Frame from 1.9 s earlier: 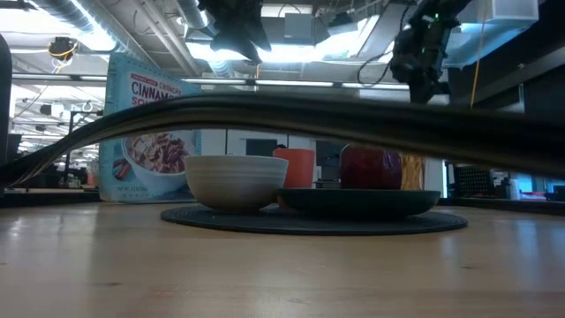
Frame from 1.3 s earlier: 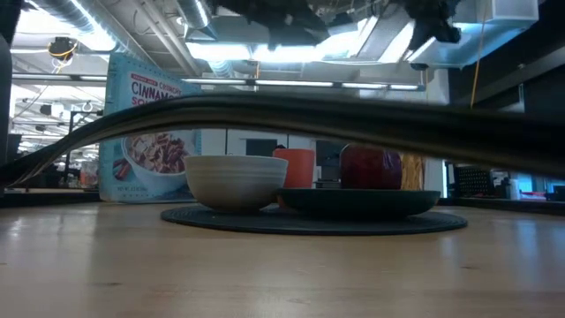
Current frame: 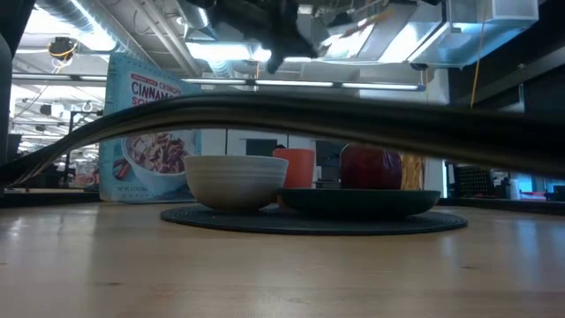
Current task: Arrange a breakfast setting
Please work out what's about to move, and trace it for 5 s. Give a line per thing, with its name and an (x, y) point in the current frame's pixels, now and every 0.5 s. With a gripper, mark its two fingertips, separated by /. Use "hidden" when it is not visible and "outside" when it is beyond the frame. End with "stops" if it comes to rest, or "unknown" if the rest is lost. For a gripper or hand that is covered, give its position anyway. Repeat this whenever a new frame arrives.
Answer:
wooden-handled utensil: (350, 30) (350, 46) (355, 44) hidden hidden hidden (430, 194) (426, 198) (411, 213) stops
robot's left gripper: (322, 50)/(322, 49) (308, 59)/(308, 59) (311, 55)/(311, 55) (308, 51)/(309, 49) (267, 5)/(271, 0) (279, 24)/(283, 20) (286, 30)/(291, 26) (284, 33)/(289, 29) (279, 38)/(285, 34) (287, 23)/(292, 19) outside
robot's right gripper: outside (353, 14)/(356, 31) (337, 44)/(338, 54) (342, 46)/(342, 47) (372, 100)/(372, 100) (408, 169)/(408, 169) (405, 194)/(405, 194) (399, 201)/(403, 204) (396, 195)/(416, 211) (394, 122)/(408, 132) outside

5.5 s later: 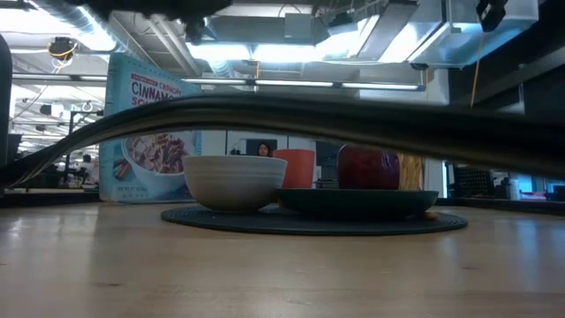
robot's left gripper: outside (193, 44)/(193, 44) (170, 18)/(170, 18) (165, 35)/(165, 34) (151, 54)/(151, 54) (136, 61)/(136, 61) (135, 68)/(135, 68) stops
robot's right gripper: outside outside (461, 31)/(461, 31) (462, 47)/(462, 47) (462, 52)/(462, 52) (461, 60)/(461, 60) (458, 57)/(458, 57) (461, 68)/(461, 68) (462, 82)/(462, 82) stops

